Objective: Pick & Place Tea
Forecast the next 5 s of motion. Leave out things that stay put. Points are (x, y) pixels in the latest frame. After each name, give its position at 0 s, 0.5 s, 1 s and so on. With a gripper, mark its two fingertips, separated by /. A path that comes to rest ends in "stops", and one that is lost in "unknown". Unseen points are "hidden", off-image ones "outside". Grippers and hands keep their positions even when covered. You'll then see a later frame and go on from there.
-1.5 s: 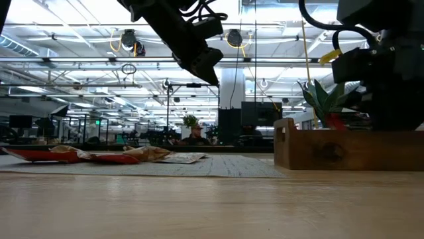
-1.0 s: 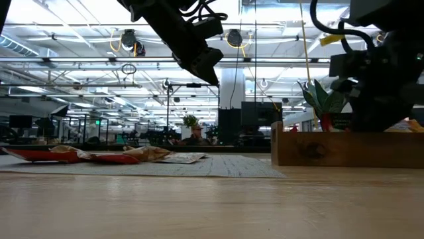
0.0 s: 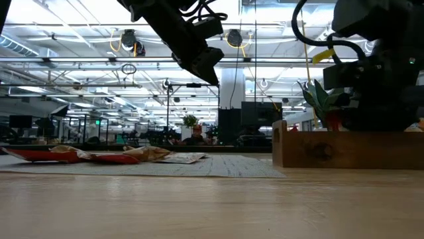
red strawberry tea packet: (42, 155) (42, 155) (42, 155) (42, 155) (42, 155) (42, 155) (42, 155) (42, 155) (50, 155) stops
robot's left gripper: (217, 82)/(220, 83) (217, 82)/(220, 83) (217, 82)/(220, 83) (209, 104)/(211, 104) (153, 135)/(156, 139) (160, 139)/(171, 140) (163, 146)/(174, 148) (159, 159)/(169, 164) (157, 162)/(163, 165) (183, 135)/(183, 135) (155, 117)/(156, 120)
robot's right gripper: (383, 177)/(383, 177) (366, 153)/(366, 153) (362, 133)/(362, 133) (309, 49)/(308, 49) (319, 28)/(311, 34) (317, 33)/(310, 38) (317, 34)/(311, 38) (316, 35)/(310, 39) (316, 37)/(310, 40) (315, 38)/(310, 41) (314, 46)/(309, 48)

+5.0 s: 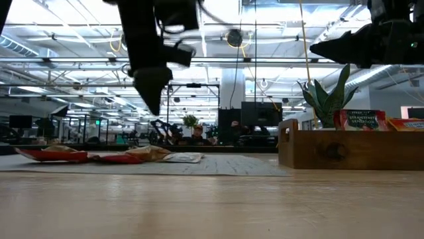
red strawberry tea packet: hidden hidden hidden (119, 156) (120, 155) (121, 155) (165, 129) (221, 97) (228, 99) (233, 100) (232, 99)
robot's left gripper: (155, 117)/(156, 120) (142, 155)/(151, 159) (135, 151)/(142, 154) (133, 150)/(144, 154) (127, 164)/(138, 169) (134, 168)/(135, 168) (165, 115)/(165, 116) (225, 104)/(225, 105) (235, 106)/(234, 107) stops
robot's right gripper: (314, 46)/(309, 48) (314, 46)/(309, 48) (314, 46)/(309, 48) (314, 47)/(309, 49) (314, 48)/(309, 49) (314, 48)/(309, 50) (312, 45)/(308, 49) (278, 77)/(278, 84) (252, 87)/(253, 95) (241, 83)/(240, 91) (241, 91)/(240, 94)

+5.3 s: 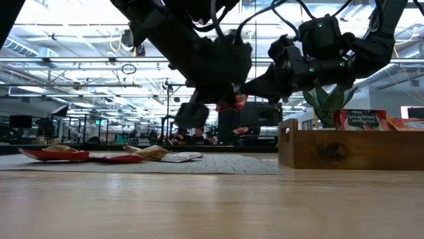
red strawberry tea packet: (232, 98) (236, 92) (309, 74) (343, 86) (369, 100) (369, 121) (372, 132) (368, 135) stops
robot's left gripper: (238, 104)/(237, 106) (224, 89)/(231, 101) (210, 96)/(219, 99) (210, 87)/(220, 88) stops
robot's right gripper: (240, 89)/(240, 89) (243, 80)/(243, 80) (314, 58)/(314, 58) (372, 49)/(371, 49) (378, 82)/(378, 82) (374, 99)/(374, 99) (375, 110)/(375, 110) (373, 99)/(367, 100) (350, 14)/(344, 19) (345, 86)/(345, 86) (382, 141)/(382, 141)

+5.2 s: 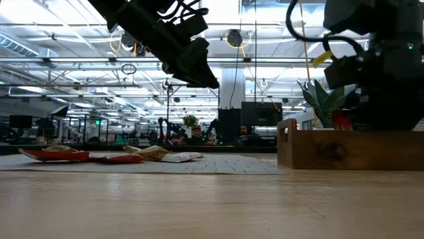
red strawberry tea packet: (366, 135) (350, 136) (347, 136) (359, 135) (359, 135) (357, 135) (354, 135) stops
robot's left gripper: (211, 85)/(221, 85) (211, 85)/(221, 85) (211, 85)/(222, 85) (211, 85)/(222, 85) (211, 85)/(222, 85) (211, 86)/(221, 86) (211, 86)/(221, 86) (201, 100)/(209, 102) (128, 139)/(124, 136) (80, 137)/(72, 144) (51, 151)/(37, 163)
robot's right gripper: (390, 154)/(390, 154) (359, 149)/(359, 149) (347, 140)/(347, 140) (376, 152)/(376, 152) (355, 119)/(355, 119) outside outside (393, 102)/(393, 102) (307, 51)/(306, 51) (310, 42)/(310, 40) (310, 35)/(312, 32)

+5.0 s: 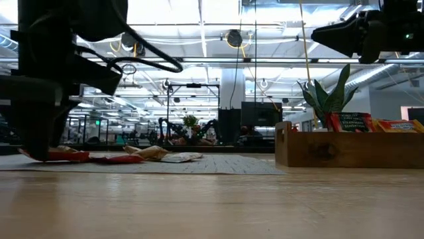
red strawberry tea packet: (54, 155) (60, 155) (74, 155) (62, 153) (102, 121) (174, 80) (211, 68) (228, 71) (236, 70) (242, 66) (255, 57)
plain red tea packet: (117, 159) (117, 159) (119, 158) (119, 157) (133, 152) (140, 153) stops
robot's left gripper: (51, 151)/(37, 163) (38, 150)/(25, 166) (63, 153)/(54, 166) (49, 164)/(49, 164) (82, 114)/(82, 115) (169, 71)/(169, 71) (201, 55)/(201, 55) (216, 60)/(216, 60) (223, 59)/(223, 59) (225, 60)/(224, 60) (222, 51)/(221, 58)
robot's right gripper: (310, 35)/(312, 32) (311, 30)/(312, 28) (311, 30)/(312, 28) (311, 30)/(312, 28) (310, 28)/(311, 29) (282, 48)/(277, 56) (247, 53)/(243, 64) (239, 63)/(233, 74) (238, 53)/(231, 66) (235, 56)/(232, 60) (235, 41)/(235, 41)

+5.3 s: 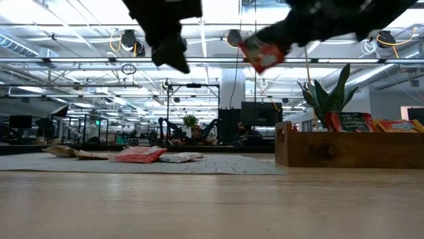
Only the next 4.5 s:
red strawberry tea packet: (353, 135) (353, 135) (353, 135) (353, 135) (353, 135) (351, 135) (349, 135) (347, 135) (344, 135) (341, 135)
red strawberry tea packet: (262, 51) (308, 76) (354, 100) (360, 119) (357, 127) (359, 129) (361, 131) (360, 131) (357, 131) (354, 131)
robot's left gripper: (189, 65)/(193, 73) (198, 99)/(201, 102) (208, 89)/(211, 90) (211, 86)/(214, 86) stops
robot's right gripper: (255, 33)/(255, 33) (329, 51)/(329, 51) (356, 83)/(356, 83) (352, 99)/(352, 99) (345, 102)/(345, 102) (345, 107)/(344, 107) (341, 65)/(340, 67) (330, 76)/(330, 76) (361, 122)/(361, 122) (356, 135)/(356, 135)

